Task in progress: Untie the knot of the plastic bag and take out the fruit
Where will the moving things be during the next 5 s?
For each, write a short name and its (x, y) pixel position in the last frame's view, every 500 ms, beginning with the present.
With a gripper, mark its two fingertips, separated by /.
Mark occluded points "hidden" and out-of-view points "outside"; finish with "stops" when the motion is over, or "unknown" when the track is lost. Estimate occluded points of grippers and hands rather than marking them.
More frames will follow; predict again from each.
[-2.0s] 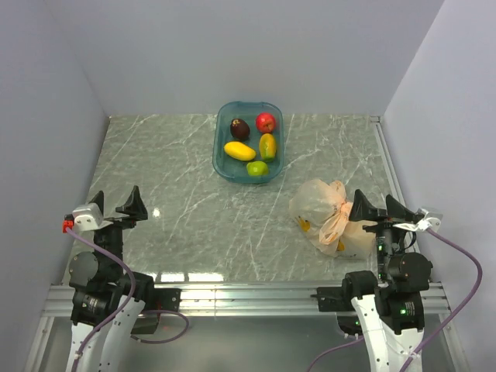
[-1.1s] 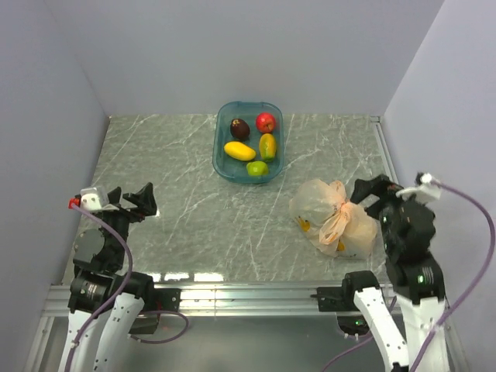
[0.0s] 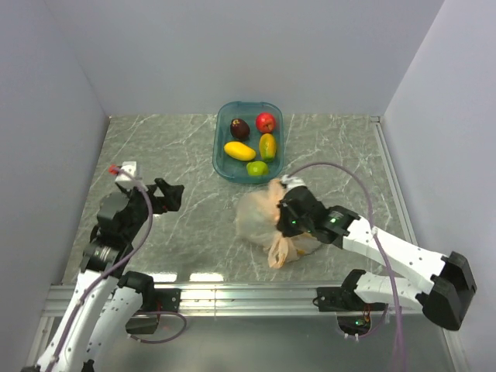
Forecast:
translucent orange plastic bag: (276, 224) (248, 233) (250, 234) (251, 231) (251, 227) (251, 229) (248, 233) (250, 233) (251, 233) (253, 235) (252, 239)
robot's left gripper: (157, 186)/(182, 186) (202, 208)/(223, 208) (221, 216)/(243, 217) (234, 222)/(234, 222) (201, 224)/(201, 224) (203, 224)/(203, 224) (195, 230)/(195, 230) (183, 217)/(206, 210) (224, 216)/(253, 219) (223, 224)/(248, 230) (208, 243)/(208, 243)
robot's right gripper: (278, 227)/(278, 227) (237, 232)/(250, 224) (250, 216)/(263, 211) (259, 222)/(259, 222) (306, 218)/(306, 218) (271, 200)/(289, 195) (295, 224)/(295, 224) (296, 224)/(296, 224) (291, 220)/(291, 220) (293, 223)/(293, 223) (292, 242)/(292, 242)

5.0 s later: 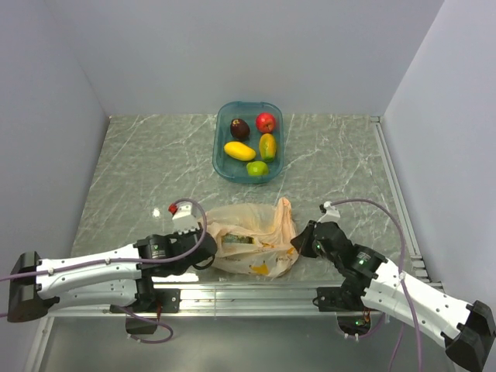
green netted melon: (235, 239) (230, 239) (230, 236) (231, 234) (237, 228) (239, 228) (240, 232) (239, 231) (239, 232) (239, 229) (233, 215)
yellow banana bunch: hidden (253, 243) (254, 239) (257, 236) (258, 226) (257, 229) (255, 237) (255, 236) (255, 236) (257, 234) (257, 231)
robot's left gripper: (209, 243)/(209, 243) (202, 235)/(202, 235) (203, 231)/(203, 231) (202, 230)/(202, 230) (208, 231)/(208, 231) (208, 235)/(208, 235) (209, 234)/(209, 234) (209, 233)/(209, 233) (207, 232)/(207, 232) (203, 231)/(203, 231) (214, 234)/(214, 234)
robot's right gripper: (292, 242)/(292, 242) (286, 247)/(292, 247) (269, 221)/(283, 213) (259, 224)/(260, 223) (275, 199)/(275, 199) (259, 218)/(272, 210) (260, 264)/(271, 256) (248, 239)/(261, 228) (252, 238)/(252, 238) (255, 236)/(255, 236) (251, 222)/(251, 222)

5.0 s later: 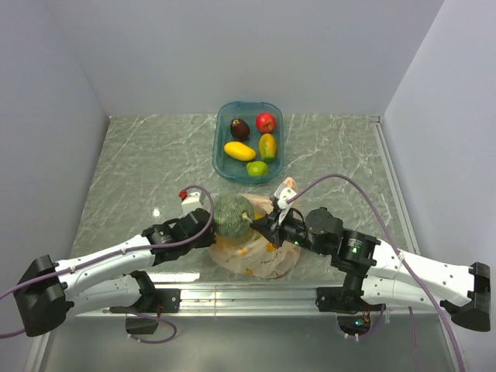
green netted melon: (233, 215) (240, 173) (248, 134) (248, 132) (245, 134) stops
yellow banana bunch: (257, 231) (257, 232) (258, 233) (258, 233) (258, 233) (255, 237) (253, 237) (250, 237) (247, 236) (245, 233) (253, 186)
oblong yellow mango: (239, 151) (239, 151) (239, 151) (236, 148) (229, 159) stops
robot's left gripper: (214, 234)/(214, 234) (216, 235)/(216, 235) (213, 239)/(213, 239) (210, 238)/(210, 238) (210, 233)/(210, 233) (209, 233)/(209, 233) (208, 235)/(208, 235) (208, 236)/(208, 236) (201, 228)/(201, 228) (205, 227)/(205, 227) (215, 236)/(215, 236)
robot's right gripper: (251, 222)/(251, 222) (258, 174)/(258, 174) (255, 140)/(255, 140) (240, 140)/(264, 137) (243, 214)/(252, 207) (251, 265)/(266, 253) (246, 237)/(264, 227) (255, 236)/(266, 232) (255, 242)/(265, 236) (252, 234)/(261, 227) (256, 180)/(268, 178)

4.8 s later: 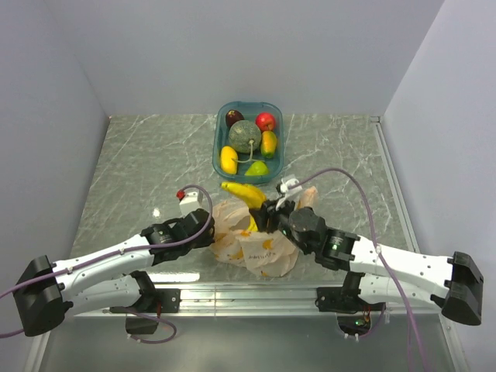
yellow banana bunch: (246, 205) (262, 159) (250, 140) (255, 142) (260, 145) (264, 146) stops
red apple: (265, 122) (265, 122) (263, 122) (260, 121) (257, 119) stops
orange-green papaya: (268, 144) (268, 144) hidden hidden hidden (266, 133) stops
robot's left gripper: (212, 234)/(212, 234) (211, 237)/(211, 237) (208, 239)/(208, 239) (206, 239)/(206, 239) (201, 236)/(201, 236) (204, 233)/(204, 233) (202, 227)/(202, 227) (208, 230)/(208, 230) (210, 233)/(211, 233) (205, 208)/(227, 208) (263, 235)/(273, 244)
robot's right gripper: (251, 207)/(262, 202) (266, 163)/(279, 162) (254, 144)/(265, 145) (260, 142)/(281, 150) (243, 179)/(261, 174) (251, 267)/(263, 257) (251, 260)/(265, 253) (272, 240)/(287, 238) (280, 243)/(299, 244) (272, 236)/(291, 235) (275, 232)/(293, 232)

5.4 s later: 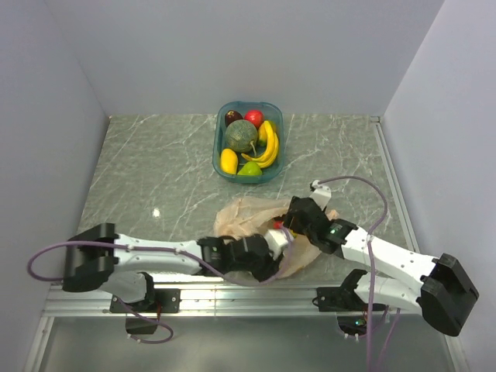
translucent orange plastic bag: (270, 239) (272, 238) (274, 236) (276, 234) (277, 231) (278, 231) (279, 230) (281, 232) stops
yellow lemon: (289, 231) (288, 229) (289, 228) (289, 227) (289, 226) (290, 225) (293, 221) (282, 225) (284, 198) (268, 156) (258, 148)
robot's left gripper: (275, 266)/(279, 272) (274, 277)/(278, 284) (266, 240)/(286, 258) (227, 208)/(254, 219) (200, 199)/(227, 205) (203, 202)/(230, 208) (206, 205)/(233, 211) (206, 202)/(233, 208) (185, 194)/(214, 196) (177, 193)/(206, 195) (176, 195)/(205, 196)
robot's right gripper: (286, 217)/(301, 221) (286, 212)/(302, 214) (283, 222)/(300, 226) (287, 220)/(301, 227) (283, 217)/(302, 225) (285, 218)/(301, 223) (284, 212)/(300, 216) (276, 234)/(290, 231) (281, 213)/(296, 204) (260, 162)/(276, 158) (251, 145)/(273, 145)

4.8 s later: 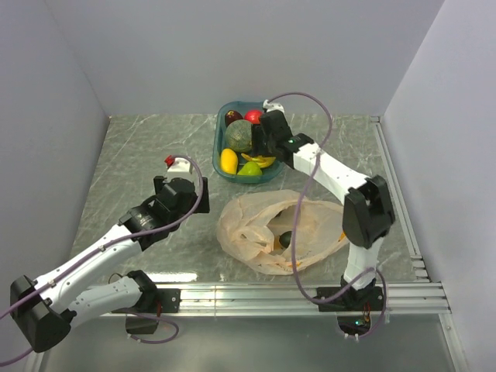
translucent orange plastic bag: (284, 232) (284, 232) (283, 232) (281, 231) (277, 226) (274, 219) (276, 221) (280, 233) (278, 241) stops
dark brown fruit: hidden hidden hidden hidden hidden (266, 216) (263, 219) hidden (277, 250) (273, 249) (272, 242)
robot's left gripper: (176, 194)/(205, 195) (178, 195)/(207, 196) (178, 193)/(205, 193) (177, 193)/(204, 193) (177, 192)/(205, 192) (178, 192)/(205, 192) (178, 192)/(205, 192) (178, 192)/(205, 192) (189, 193)/(215, 195) (243, 213)/(264, 226) (261, 220)/(261, 220)
robot's right gripper: (254, 149)/(271, 149) (256, 147)/(277, 147) (284, 183)/(302, 179) (276, 225)/(290, 220) (268, 208)/(286, 206) (266, 205)/(280, 204) (270, 204)/(283, 204) (276, 219)/(289, 216) (275, 237)/(287, 232) (269, 236)/(281, 231) (268, 234)/(279, 229)

